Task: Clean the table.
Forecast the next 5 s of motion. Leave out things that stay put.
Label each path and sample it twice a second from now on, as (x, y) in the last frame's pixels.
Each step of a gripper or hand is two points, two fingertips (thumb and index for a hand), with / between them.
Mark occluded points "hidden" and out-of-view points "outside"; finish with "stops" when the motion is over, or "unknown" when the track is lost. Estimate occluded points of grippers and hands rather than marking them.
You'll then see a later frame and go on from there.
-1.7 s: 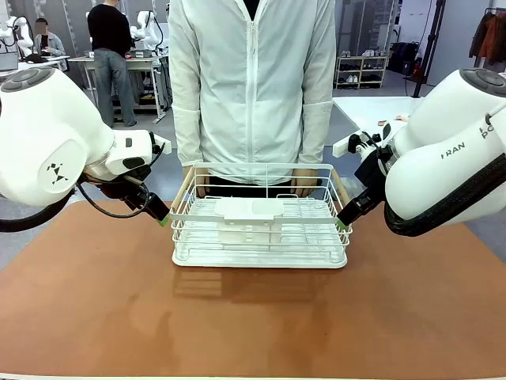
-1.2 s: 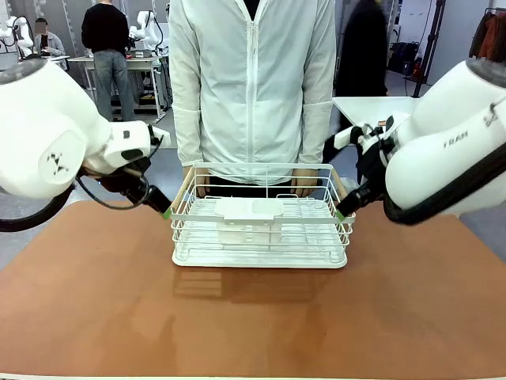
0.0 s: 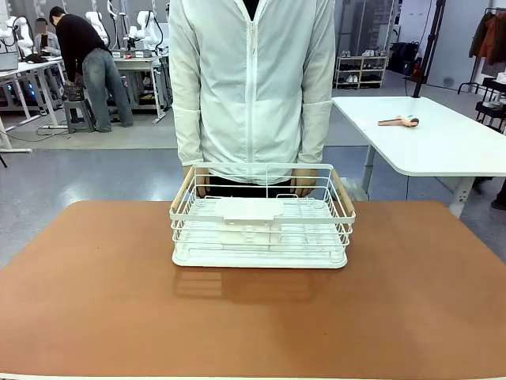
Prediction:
lint roller with peach handle: (401, 121) (401, 121) (401, 121) (401, 121) (401, 121) (401, 121) (401, 121) (401, 121) (397, 99) (359, 108) (312, 123)
hand on the left: (208, 190)/(202, 197) (206, 191)/(200, 198) (204, 192)/(198, 199) (199, 195)/(194, 202) (196, 200)/(190, 209) (227, 194)/(220, 204) (267, 184)/(259, 192) (307, 174)/(299, 180) (309, 175)/(301, 182) (333, 147)/(331, 156) (337, 117)/(340, 128)
hand on the right: (292, 190)/(297, 196) (290, 189)/(295, 196) (287, 188)/(292, 195) (284, 185)/(288, 192) (285, 171)/(288, 178) (316, 155)/(320, 159) (347, 138)/(353, 141) (377, 121)/(387, 122) (378, 102)/(378, 109) (359, 103)/(358, 112) (324, 107)/(327, 116)

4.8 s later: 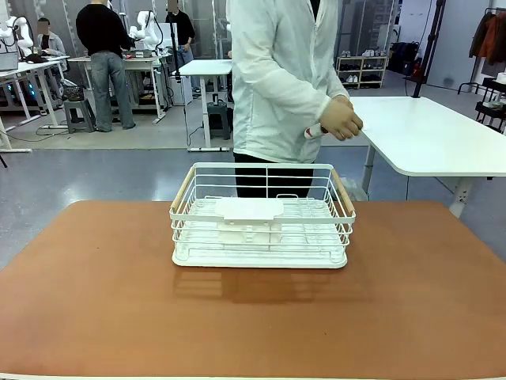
lint roller with peach handle: (323, 127) (296, 117) (253, 119) (194, 129) (150, 123) (149, 127) (152, 128) (143, 128) (128, 132) (124, 137) (126, 141)
hand on the left: (357, 119)/(361, 129) (308, 114)/(310, 127) (248, 119)/(248, 131) (187, 127)/(183, 135) (147, 120)/(133, 121) (146, 122)/(132, 123) (149, 123)/(134, 123) (140, 122)/(126, 124) (126, 125)/(113, 127) (122, 130)/(109, 132) (123, 135)/(111, 136)
hand on the right: (338, 111)/(342, 119) (303, 100)/(305, 111) (273, 103)/(271, 115) (280, 133)/(278, 143) (335, 173)/(339, 181) (332, 177)/(335, 185) (338, 180)/(342, 189) (323, 183)/(325, 191) (306, 186)/(306, 194) stops
robot's left gripper: outside outside outside outside outside outside outside (46, 88)/(42, 134) (86, 86)/(77, 130) (107, 103)/(95, 143) (110, 110)/(96, 147)

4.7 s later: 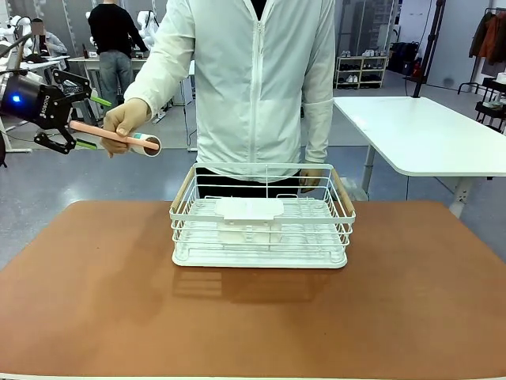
white wire dish rack: (262, 217) (262, 217) (262, 217) (262, 217) (262, 217) (262, 217) (262, 217) (262, 217) (262, 217) (262, 213) (266, 187)
hand on the left: (122, 133)/(109, 135) (124, 137)/(111, 137) (125, 137)/(113, 137) (127, 137)/(115, 136) (128, 135)/(115, 136) (134, 149)/(131, 169) (156, 164)/(152, 180) (177, 179)/(172, 190) (184, 186)/(176, 198) (187, 188)/(174, 199) (198, 168)/(179, 177)
hand on the right: (301, 184)/(302, 192) (302, 186)/(304, 194) (302, 186)/(304, 194) (302, 186)/(304, 194) (302, 185)/(304, 193) (304, 185)/(304, 193) (319, 185)/(324, 194) (334, 185)/(344, 195) (336, 187)/(349, 199) (325, 188)/(345, 198) (323, 171)/(349, 178)
robot's left gripper: (109, 107)/(96, 146) (112, 112)/(98, 149) (115, 119)/(106, 144) (117, 130)/(112, 139) stops

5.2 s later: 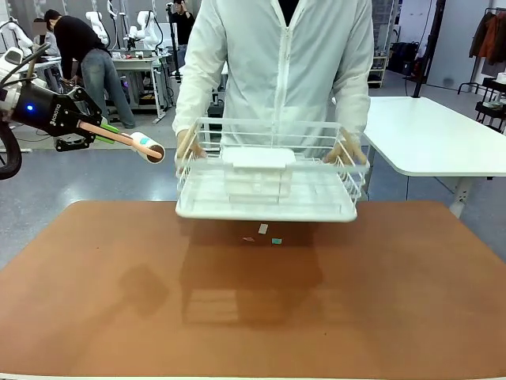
white wire dish rack: (270, 172) (271, 152) (276, 147) (248, 141) (250, 140) (252, 138) stops
lint roller with peach handle: (130, 142) (118, 137) (114, 147) (119, 154) (145, 166) (171, 178) (195, 190) (212, 202) (219, 215) (241, 222) (280, 222)
white paper scrap: (263, 229) (263, 229) (263, 229) (263, 229) (263, 229) (263, 229) (263, 229) (263, 229) (263, 229) (274, 226) (301, 218)
teal paper scrap: (277, 241) (277, 241) (277, 241) (277, 241) (277, 241) (277, 241) (277, 241) (277, 241) (277, 241) (280, 238) (289, 233)
hand on the left: (204, 155)/(183, 163) (209, 146)/(192, 153) (215, 139)/(199, 152) (195, 133)/(180, 141) (197, 133)/(183, 141) (198, 134)/(186, 142) (201, 134)/(189, 142) stops
hand on the right: (326, 160)/(353, 167) (322, 146)/(345, 153) (326, 145)/(347, 152) (300, 142)/(318, 148) (301, 140)/(318, 146) (303, 137)/(319, 144) (306, 136)/(322, 144) stops
robot's left gripper: (116, 132)/(113, 140) (101, 127)/(96, 134) (82, 131)/(75, 133) (111, 142)/(105, 144) (107, 138)/(100, 139) (160, 167)/(155, 170) (188, 173)/(183, 177) (203, 190)/(198, 194) (209, 205)/(205, 209) (228, 208)/(223, 212) (273, 210)/(268, 214)

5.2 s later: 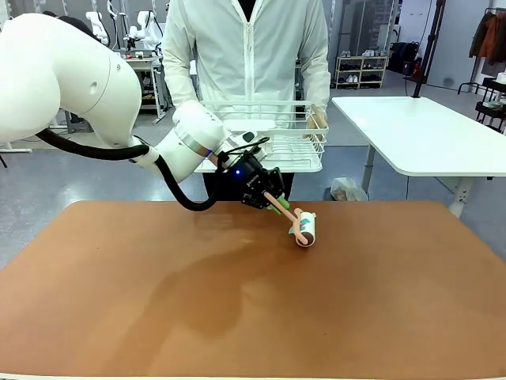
white wire dish rack: (255, 138) (255, 138) (256, 139) (257, 139) (258, 140) (256, 144) (255, 151) (250, 175) (251, 207) (254, 218) (255, 218)
lint roller with peach handle: (296, 222) (295, 194) (266, 183) (125, 188) (85, 187) stops
white paper scrap: (312, 215) (313, 188) (288, 177) (150, 188) (111, 189) stops
teal paper scrap: (293, 230) (291, 204) (265, 192) (123, 201) (83, 202) stops
hand on the left: (202, 134)/(191, 142) (202, 134)/(190, 142) (202, 134)/(190, 142) (204, 134)/(192, 142) (206, 134)/(193, 143) (204, 135)/(191, 144) (200, 141)/(187, 148) (186, 163)/(173, 172) (177, 188)/(163, 198) (178, 189)/(165, 200) (198, 187)/(192, 196)
hand on the right: (306, 135)/(321, 143) (306, 135)/(321, 143) (306, 136)/(321, 144) (308, 138)/(323, 146) (310, 140)/(325, 148) (308, 142)/(324, 149) (310, 145)/(324, 152) (313, 160)/(329, 170) (318, 179)/(337, 191) (327, 186)/(344, 198) (322, 183)/(328, 192)
robot's left gripper: (286, 208)/(281, 212) (294, 173)/(289, 178) (265, 164)/(258, 168) (116, 171)/(107, 173) (77, 169)/(68, 171) stops

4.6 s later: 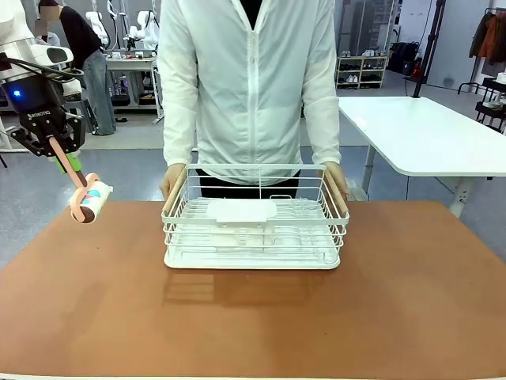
lint roller with peach handle: (83, 187) (83, 187) (83, 187) (105, 169) (125, 154) (115, 176) (123, 187) (128, 197) (128, 206) (128, 213) (127, 222)
pink paper scrap: (85, 201) (85, 201) (85, 201) (101, 177) (115, 158) hidden hidden hidden hidden (135, 217) (134, 217)
teal paper scrap: (81, 202) (81, 202) (81, 202) hidden hidden hidden hidden hidden hidden (129, 225) (128, 216)
hand on the left: (179, 188)/(166, 199) (202, 187)/(198, 195) (219, 180)/(215, 187) (206, 182)/(202, 189) (194, 184)/(191, 191) (203, 189)/(199, 196) stops
hand on the right: (329, 187)/(345, 199) (320, 182)/(324, 191) (327, 180)/(330, 189) (311, 183)/(314, 191) (290, 186)/(292, 194) stops
robot's left gripper: (77, 170)/(68, 172) (77, 170)/(68, 172) (77, 170)/(68, 172) (82, 166)/(73, 169) (116, 138)/(111, 143) (108, 161)/(104, 165) (119, 170)/(116, 174) (123, 181)/(120, 186) (123, 194)/(121, 199) (120, 193)/(110, 214) (112, 204)/(100, 224)

